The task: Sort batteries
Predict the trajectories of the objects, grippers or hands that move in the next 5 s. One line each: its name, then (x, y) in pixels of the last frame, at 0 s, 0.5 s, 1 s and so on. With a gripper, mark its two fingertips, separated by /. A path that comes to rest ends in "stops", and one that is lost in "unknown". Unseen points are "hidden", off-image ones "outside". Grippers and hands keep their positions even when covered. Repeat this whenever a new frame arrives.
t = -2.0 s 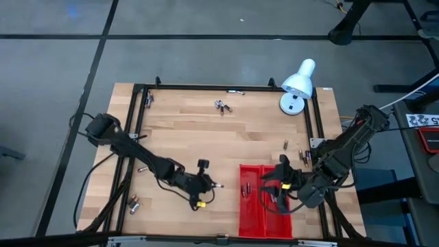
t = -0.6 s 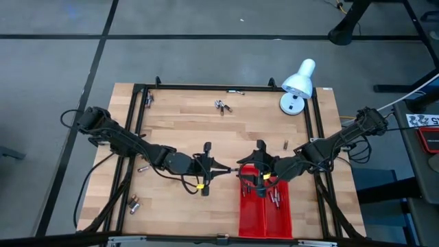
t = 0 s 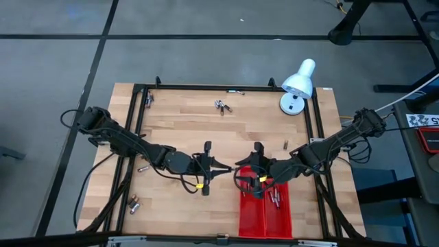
silver and black battery: (234, 169) (234, 169) (234, 169) (233, 171) (235, 168) (237, 165) hidden (276, 194) stops
robot's left gripper: (231, 169)/(231, 171) (231, 169)/(231, 170) (231, 169)/(231, 171) (231, 165)/(231, 174) (208, 153)/(209, 164) (190, 151)/(193, 161) (190, 151)/(194, 161) (191, 146)/(195, 156) (192, 145)/(196, 154) (191, 146)/(195, 155) (160, 152)/(166, 160)
robot's right gripper: (234, 177)/(235, 164) (234, 176)/(236, 163) (235, 171)/(235, 168) (235, 172)/(235, 170) (238, 168)/(239, 166) (238, 165)/(238, 163) (271, 176)/(272, 175) (278, 185)/(278, 183) (276, 187)/(277, 182) (276, 181)/(276, 174) (270, 171)/(271, 164)

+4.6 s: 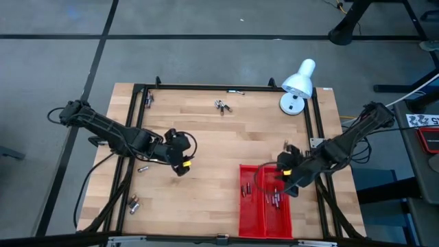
silver and black battery: hidden hidden hidden (151, 161) (152, 163) hidden (222, 149) (224, 152) (228, 158) (226, 156) (225, 154)
robot's left gripper: (190, 148)/(194, 157) (157, 153)/(162, 161) (152, 156)/(155, 163) (153, 158)/(154, 165) (156, 161)/(156, 163) (194, 160)/(195, 161) (222, 148)/(223, 150) (227, 148)/(227, 150) (230, 157)/(229, 159) (223, 155)/(222, 157) (227, 153)/(227, 156)
robot's right gripper: (274, 177)/(274, 171) (270, 169)/(271, 162) (268, 168)/(270, 162) (268, 170)/(269, 164) (267, 170)/(268, 164) (261, 165)/(262, 158) (253, 159)/(254, 152) (242, 163)/(243, 156) (238, 162)/(239, 155) (231, 155)/(233, 149) (227, 164)/(229, 152)

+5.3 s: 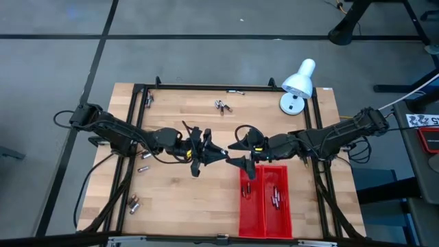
silver and black battery: (225, 154) (226, 153) (226, 152) (226, 152) (226, 152) (228, 149) stops
robot's left gripper: (228, 154)/(227, 156) (228, 152)/(228, 154) (228, 150)/(228, 152) (228, 150)/(228, 152) (228, 149)/(228, 154) (221, 143)/(221, 153) (214, 149)/(215, 158) stops
robot's right gripper: (226, 160)/(228, 148) (226, 157)/(228, 150) (225, 159)/(226, 153) (225, 157)/(225, 154) (225, 156)/(225, 154) (227, 151)/(228, 149) stops

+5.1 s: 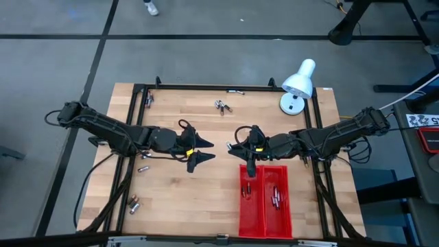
silver and black battery: (230, 148) (240, 169) (261, 184) (273, 192) (271, 191) stops
robot's left gripper: (214, 146)/(215, 156) (214, 146)/(215, 156) (213, 146)/(214, 155) (213, 144)/(215, 153) (205, 159)/(206, 168) (155, 163)/(159, 171) (142, 165)/(147, 172) (142, 166)/(145, 172) (147, 169)/(147, 171) (169, 167)/(170, 169) (208, 165)/(208, 167)
robot's right gripper: (229, 150)/(229, 148) (241, 174)/(241, 172) (276, 202)/(277, 200) (276, 194)/(278, 189) (273, 188)/(275, 182) (266, 169)/(267, 163) (265, 169)/(267, 163) (263, 170)/(265, 164) (262, 171)/(263, 165) (262, 171)/(263, 165) (256, 169)/(257, 163)

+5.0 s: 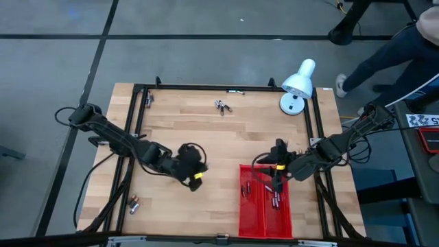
silver and black battery: hidden hidden (226, 158) (227, 157) (228, 156) (228, 155) (228, 155) (228, 157) (228, 157) (229, 158) (236, 159)
robot's left gripper: (208, 165)/(208, 167) (226, 155)/(227, 157) (228, 158)/(228, 160) (229, 159)/(229, 162) (231, 155)/(231, 157) (231, 154)/(231, 156) (231, 153)/(231, 156) (230, 151)/(231, 161) (229, 149)/(231, 160) (229, 150)/(230, 161) (221, 158)/(223, 169)
robot's right gripper: (256, 169)/(257, 163) (248, 166)/(249, 159) (244, 160)/(245, 153) (234, 167)/(234, 154) (227, 166)/(227, 154) (226, 161)/(226, 154) (226, 159)/(226, 157) (226, 159)/(226, 157) (227, 159)/(227, 157) (227, 160)/(227, 157) (233, 156)/(233, 154)

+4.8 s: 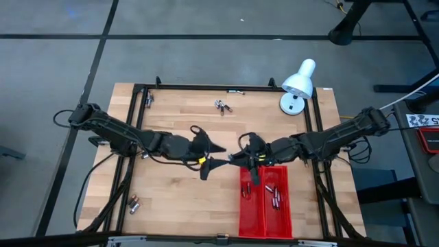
silver and black battery: (230, 158) (243, 159) (256, 168) (268, 188) (275, 201) hidden hidden (280, 197) stops
robot's left gripper: (226, 153)/(228, 164) (218, 162)/(220, 172) (211, 162)/(214, 172) (212, 155)/(215, 165) (213, 154)/(216, 164) (209, 160)/(212, 170) (166, 165)/(171, 175) (140, 198)/(148, 206) (133, 207)/(140, 216) (134, 208)/(140, 214) (134, 206)/(138, 211)
robot's right gripper: (229, 159)/(229, 157) (240, 152)/(240, 149) (267, 184)/(268, 182) (277, 195)/(278, 193) (277, 187)/(278, 184) (276, 186)/(277, 179) (269, 167)/(270, 160) (264, 164)/(265, 157) stops

